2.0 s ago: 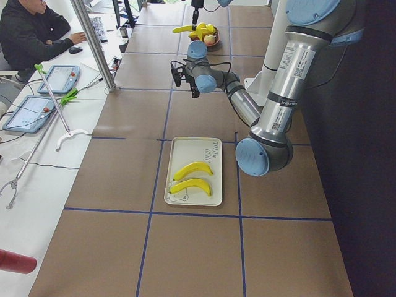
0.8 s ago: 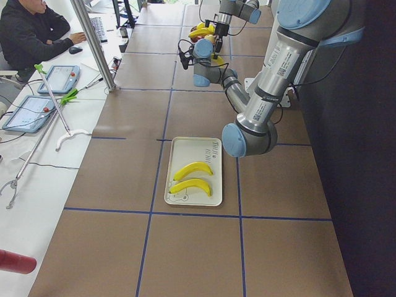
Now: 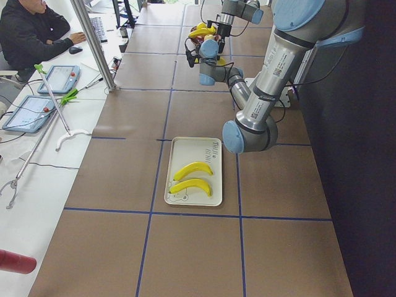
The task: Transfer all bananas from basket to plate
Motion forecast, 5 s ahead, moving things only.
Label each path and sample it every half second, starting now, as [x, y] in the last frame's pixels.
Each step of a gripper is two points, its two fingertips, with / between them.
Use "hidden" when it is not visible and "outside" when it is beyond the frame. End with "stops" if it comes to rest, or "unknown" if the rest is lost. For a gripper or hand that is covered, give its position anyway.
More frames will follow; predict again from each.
bright yellow banana: [212, 61] [210, 61] [206, 73] [198, 110] [195, 131] [195, 144] [194, 156] stops
robot's left gripper: [204, 65]/[201, 52] [203, 61]/[201, 56] [195, 71]/[194, 66] [185, 110]/[184, 105] [189, 144]/[187, 139] [187, 154]/[186, 149] [188, 152]/[186, 139] [190, 134]/[187, 121] [191, 120]/[187, 107] [192, 118]/[189, 104] [193, 118]/[189, 104]
robot's right gripper: [219, 60]/[218, 59] [220, 58]/[219, 56] [220, 52]/[219, 51] [216, 47]/[215, 45] [211, 44]/[211, 42] [209, 43]/[209, 40] [209, 39]/[209, 35] [213, 32]/[212, 26] [209, 28]/[207, 21] [208, 31]/[207, 23] [208, 31]/[207, 24]

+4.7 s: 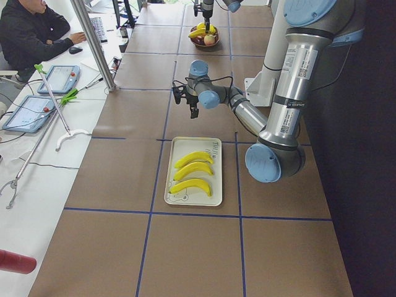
darker yellow banana: [200, 32] [200, 32] [200, 32] [200, 26] [201, 21] [195, 24] [190, 30] [197, 42] [203, 54] [208, 62] [209, 62]
robot's left gripper: [193, 118]/[189, 104] [193, 118]/[189, 105] [193, 118]/[189, 105] [192, 118]/[189, 105] [193, 117]/[189, 104] [193, 111]/[190, 97] [197, 88]/[192, 74] [199, 74]/[193, 59] [200, 71]/[194, 56] [204, 70]/[198, 56] [206, 69]/[201, 55]
robot's right gripper: [208, 31]/[207, 23] [208, 31]/[207, 25] [208, 32]/[207, 25] [208, 31]/[207, 27] [207, 23]/[207, 20] [204, 12]/[204, 11] [198, 34]/[198, 33] [208, 59]/[208, 58] [213, 63]/[212, 63] [216, 65]/[215, 65] [218, 65]/[217, 65]

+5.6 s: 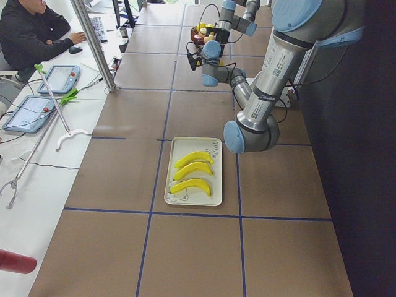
darker yellow banana: [210, 62] [203, 86] [197, 110] [192, 131] [193, 137] [195, 143] [196, 147] [196, 147] hidden hidden hidden
robot's left gripper: [204, 65]/[202, 60] [197, 71]/[195, 66] [183, 104]/[181, 99] [187, 134]/[185, 130] [191, 140]/[190, 136] [192, 145]/[190, 140] [193, 149]/[191, 135] [189, 139]/[188, 124] [183, 159]/[186, 142] [182, 186]/[187, 166] [189, 210]/[193, 189]
robot's right gripper: [219, 64]/[217, 65] [220, 58]/[218, 60] [221, 50]/[218, 53] [217, 48]/[215, 50] [215, 48]/[213, 49] [215, 48]/[213, 49] [212, 46]/[210, 47] [198, 31]/[197, 28] [190, 13]/[188, 8] [195, 2]/outside [197, 2]/outside

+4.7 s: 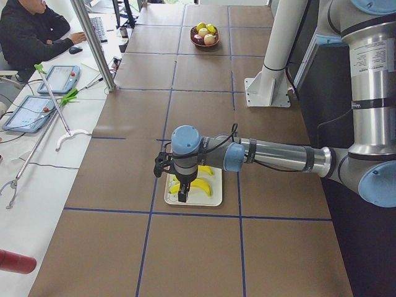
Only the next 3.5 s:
robot's left gripper: [184, 198]/[189, 178] [189, 214]/[193, 192] [189, 217]/[193, 194] [189, 217]/[192, 195] stops

